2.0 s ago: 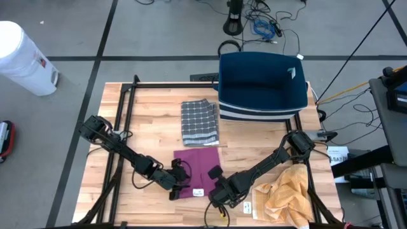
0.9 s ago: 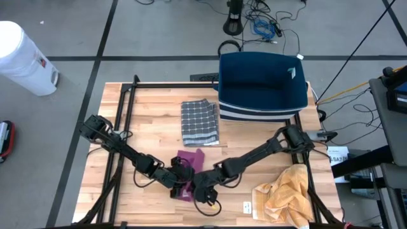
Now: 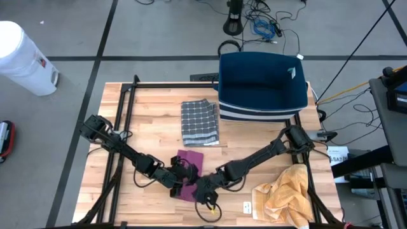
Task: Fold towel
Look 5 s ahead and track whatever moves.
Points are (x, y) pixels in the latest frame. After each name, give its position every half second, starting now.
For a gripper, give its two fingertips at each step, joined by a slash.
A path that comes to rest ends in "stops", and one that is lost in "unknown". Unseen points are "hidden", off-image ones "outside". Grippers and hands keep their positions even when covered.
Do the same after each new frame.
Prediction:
purple towel: (188, 176) (188, 176) (188, 176) (184, 174) (180, 172) (178, 171) (178, 170) (184, 170) (192, 172) (200, 174) (207, 175)
robot's left gripper: (189, 175)/(189, 184) (189, 175)/(189, 183) (186, 170)/(186, 179) (180, 167)/(180, 176) (178, 165)/(178, 174) (166, 155)/(168, 163) (163, 161)/(165, 168) (170, 161)/(172, 169) (177, 161)/(179, 168) (190, 164)/(192, 172) (202, 159)/(203, 167)
robot's right gripper: (192, 193)/(186, 186) (202, 187)/(198, 180) (200, 183)/(196, 177) (193, 181)/(190, 175) (188, 179)/(184, 172) (187, 177)/(184, 170) (189, 177)/(186, 170) (199, 179)/(196, 172) (204, 180)/(201, 172) (214, 182)/(210, 175) (218, 183)/(214, 176)

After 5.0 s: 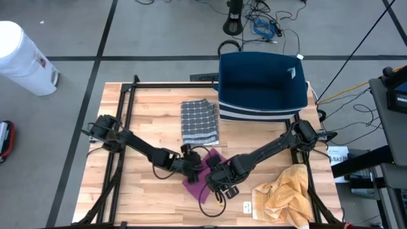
robot's left gripper: (202, 159)/(203, 167) (198, 166)/(199, 175) (195, 171)/(196, 179) (194, 173)/(195, 181) (195, 173)/(196, 181) (197, 171)/(198, 179) (197, 175)/(197, 182) (198, 176)/(199, 184) (198, 178)/(198, 182) (198, 181)/(198, 181) (197, 182)/(197, 182)
robot's right gripper: (218, 183)/(214, 176) (214, 168)/(211, 161) (216, 162)/(213, 155) (217, 162)/(214, 158) (217, 159)/(217, 159) (216, 160)/(216, 160) (216, 160)/(216, 160) (216, 160)/(216, 160) (216, 160)/(216, 160) (219, 161)/(217, 158) (218, 159)/(215, 156)

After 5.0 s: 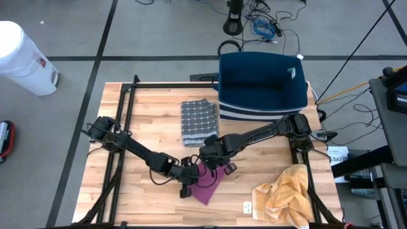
robot's left gripper: (197, 182)/(197, 182) (197, 183)/(197, 183) (197, 183)/(197, 183) (196, 182)/(196, 182) (196, 182)/(196, 182) (197, 180)/(197, 180) (200, 171)/(200, 178) (202, 168)/(202, 177) (199, 178)/(200, 186) (197, 183)/(198, 189) (195, 187)/(195, 191)

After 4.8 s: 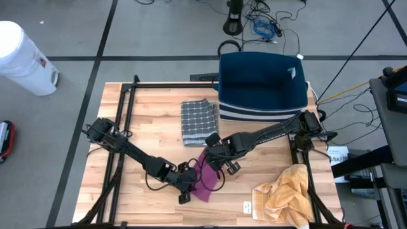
purple towel: (206, 174) (203, 172) (199, 170) (196, 167) (193, 167) (192, 166) (193, 167) (197, 169) (198, 168) (199, 167) (198, 165)
robot's left gripper: (196, 185)/(196, 190) (193, 189)/(193, 189) (187, 189)/(187, 189) (181, 183)/(181, 183) (177, 179)/(177, 179) (173, 172)/(173, 172) (170, 170)/(170, 170) (176, 172)/(176, 172) (178, 173)/(178, 173) (179, 164)/(179, 165) (176, 162)/(176, 162)
robot's right gripper: (217, 156)/(217, 156) (216, 156)/(216, 156) (215, 156)/(215, 156) (209, 151)/(209, 151) (203, 150)/(203, 150) (200, 149)/(200, 149) (207, 155)/(207, 155) (214, 165)/(214, 165) (217, 170)/(217, 170) (212, 155)/(212, 155) (216, 148)/(214, 142)

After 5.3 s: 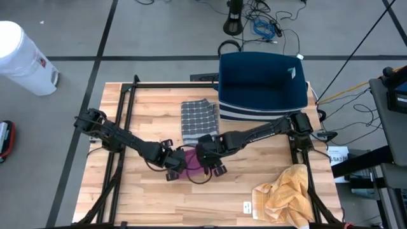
robot's left gripper: (176, 161)/(176, 161) (176, 161)/(176, 161) (172, 158)/(173, 160) (170, 150)/(172, 159) (184, 166)/(183, 176) (183, 177)/(183, 187) (186, 179)/(185, 189) (185, 178)/(185, 187) (185, 179)/(185, 181) (183, 178)/(183, 178) (183, 164)/(183, 164)
robot's right gripper: (207, 163)/(204, 157) (201, 167)/(199, 164) (200, 163)/(200, 162) (201, 166)/(201, 165) (205, 170)/(204, 169) (206, 172)/(204, 168) (213, 178)/(208, 169) (218, 174)/(214, 166) (216, 175)/(214, 170) (217, 173)/(217, 173) (215, 162)/(215, 162)

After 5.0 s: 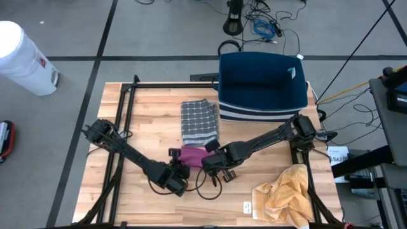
purple towel: (198, 160) (200, 150) (203, 147) (206, 145) (209, 142) (216, 162) (218, 184) (215, 176) (206, 148) (198, 125) (189, 114)
robot's left gripper: (183, 164)/(183, 164) (188, 147)/(188, 148) (190, 129)/(190, 129) (195, 125)/(195, 125) (205, 137)/(204, 137) (215, 160)/(215, 161) (214, 182)/(214, 182) (215, 170)/(215, 171) (208, 137)/(208, 137) (199, 109)/(199, 110) (190, 96)/(189, 97)
robot's right gripper: (215, 162)/(215, 162) (214, 157)/(213, 157) (212, 153)/(212, 153) (211, 155)/(211, 155) (215, 163)/(215, 163) (220, 175)/(220, 175) (224, 186)/(224, 186) (220, 183)/(220, 183) (210, 156)/(210, 156) (198, 141)/(198, 141) (188, 131)/(188, 131)

